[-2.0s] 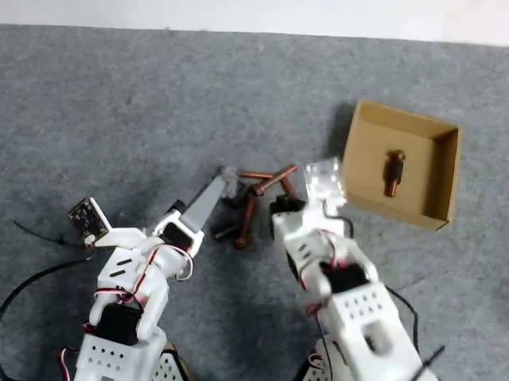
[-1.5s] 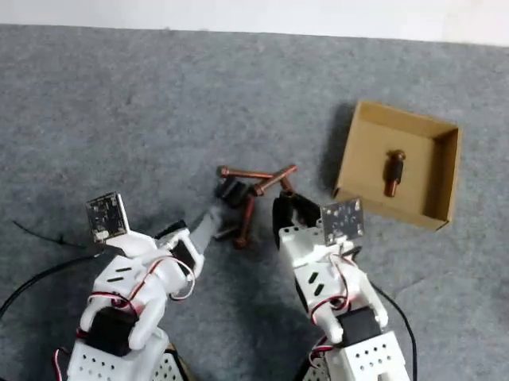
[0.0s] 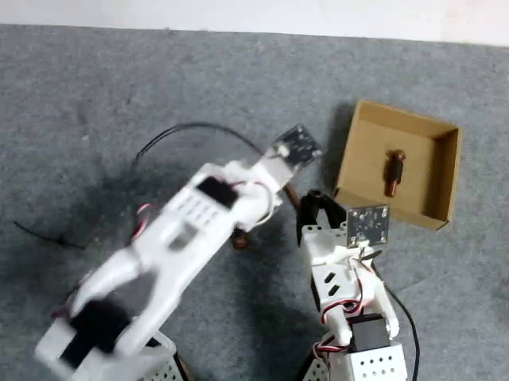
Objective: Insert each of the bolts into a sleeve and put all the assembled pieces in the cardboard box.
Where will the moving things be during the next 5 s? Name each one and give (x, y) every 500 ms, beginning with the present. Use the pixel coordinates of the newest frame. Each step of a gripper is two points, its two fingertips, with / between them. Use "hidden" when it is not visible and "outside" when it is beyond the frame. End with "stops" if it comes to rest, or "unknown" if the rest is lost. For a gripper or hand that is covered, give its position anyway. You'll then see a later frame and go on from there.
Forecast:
left gripper: (266, 193)/(243, 175) (277, 194)/(253, 172) (277, 194)/(256, 172) (276, 194)/(256, 173) (271, 194)/(254, 174) (252, 191)/(237, 171) (256, 191)/(241, 172) (265, 187)/(258, 176) (242, 173)/(235, 164) (219, 160)/(212, 151) (176, 185)/(169, 176)

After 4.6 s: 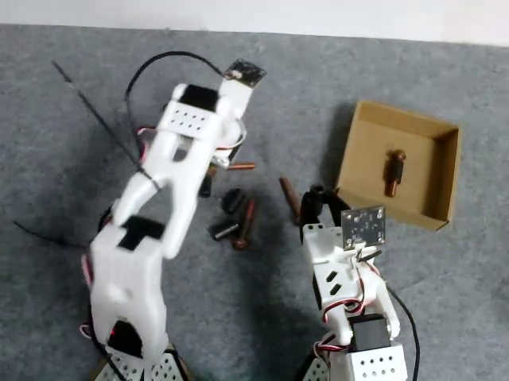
copper bolt: hidden hidden hidden (120, 208) (118, 197) (118, 192) (118, 191) (119, 190) (123, 196) (127, 202) (127, 202)
left gripper: (215, 157)/(208, 148) (167, 192)/(160, 183) (130, 215)/(124, 206) (120, 211)/(112, 203) (122, 196)/(109, 189) (123, 187)/(107, 197) (126, 181)/(118, 206) (114, 183)/(107, 207) (114, 188)/(107, 209) (114, 194)/(107, 212) (117, 201)/(109, 207)

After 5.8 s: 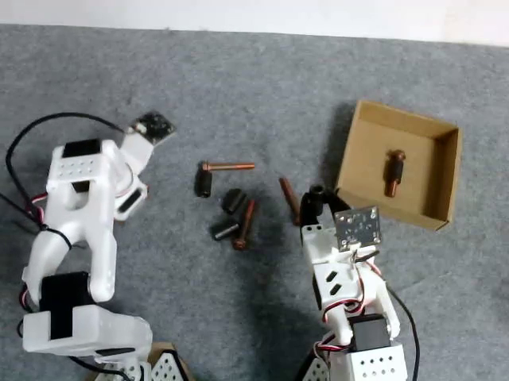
copper bolt: (127, 202) (127, 202) (125, 199) (118, 184) (126, 183) (130, 183) (129, 183) (128, 183) (126, 186) (123, 189) (120, 193)
left gripper: (122, 213)/(111, 199) (120, 214)/(107, 201) (118, 210)/(107, 198) (115, 192)/(107, 181) (118, 188)/(110, 174) (118, 166)/(107, 165) (125, 168)/(118, 176) (132, 170)/(130, 187) (128, 175)/(125, 191) (121, 180)/(117, 194) (114, 185)/(109, 197)

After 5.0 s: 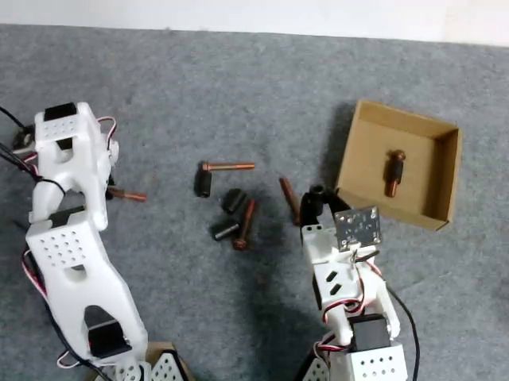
copper bolt: (120, 193) (91, 152) (103, 177) (168, 178) (201, 182) (216, 190) (227, 195) (230, 195) (228, 204) (238, 214) (249, 222)
black sleeve: (317, 194) (317, 194) (312, 198) (282, 209) (262, 222) (255, 225) stops
left gripper: (114, 185)/(109, 197) (84, 142)/(80, 149) (96, 164)/(89, 171) (167, 167)/(159, 173) (201, 170)/(192, 175) (216, 178)/(206, 184) (229, 184)/(218, 191) (231, 183)/(219, 190) (230, 193)/(219, 199) (239, 203)/(227, 208) (242, 203)/(226, 209)
right gripper: (308, 194)/(326, 192) (308, 194)/(326, 192) (302, 196)/(321, 192) (271, 207)/(288, 199) (249, 221)/(263, 208) (243, 227)/(256, 212) stops

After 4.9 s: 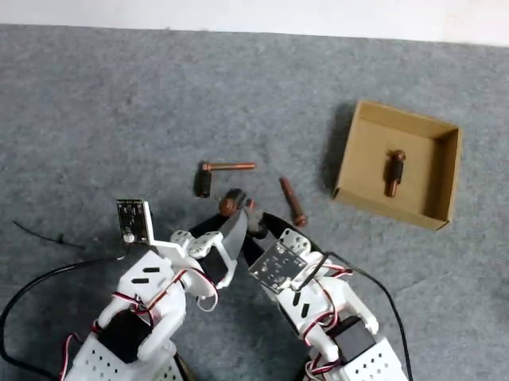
copper bolt: (246, 221) (264, 224) (363, 170) (379, 169) hidden hidden (382, 178) stops
black sleeve: (254, 228) (263, 224) (363, 173) (379, 171) hidden hidden (382, 171) stops
left gripper: (247, 210)/(234, 214) (224, 175)/(194, 190) (153, 178)/(143, 174) (151, 179)/(141, 174) (152, 180)/(141, 175) (153, 181)/(141, 177) (139, 182)/(128, 178) (116, 184)/(105, 180) stops
right gripper: (243, 232)/(258, 215) (251, 224)/(265, 209) (353, 168)/(375, 168) (368, 167)/(389, 167) (370, 169)/(393, 169) (372, 170)/(398, 170) (289, 197)/(315, 188) (233, 220)/(258, 207) (224, 212)/(253, 205) (224, 208)/(252, 203) (225, 205)/(252, 202)

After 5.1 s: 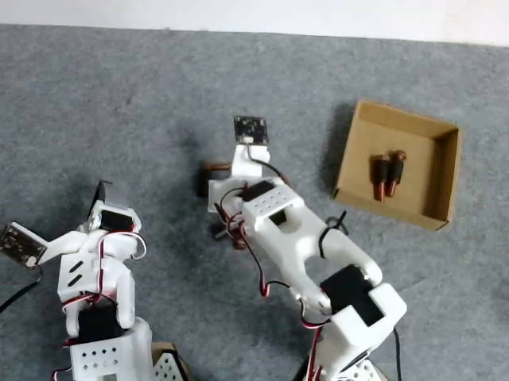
black sleeve: (225, 230) (225, 230) (225, 230) (226, 233) (228, 242) (230, 251) stops
right gripper: (225, 204)/(252, 202) (225, 204)/(249, 202) (224, 203)/(246, 202) (223, 211)/(244, 209) (221, 230)/(243, 224) (222, 244)/(242, 234) (222, 254)/(241, 243) stops

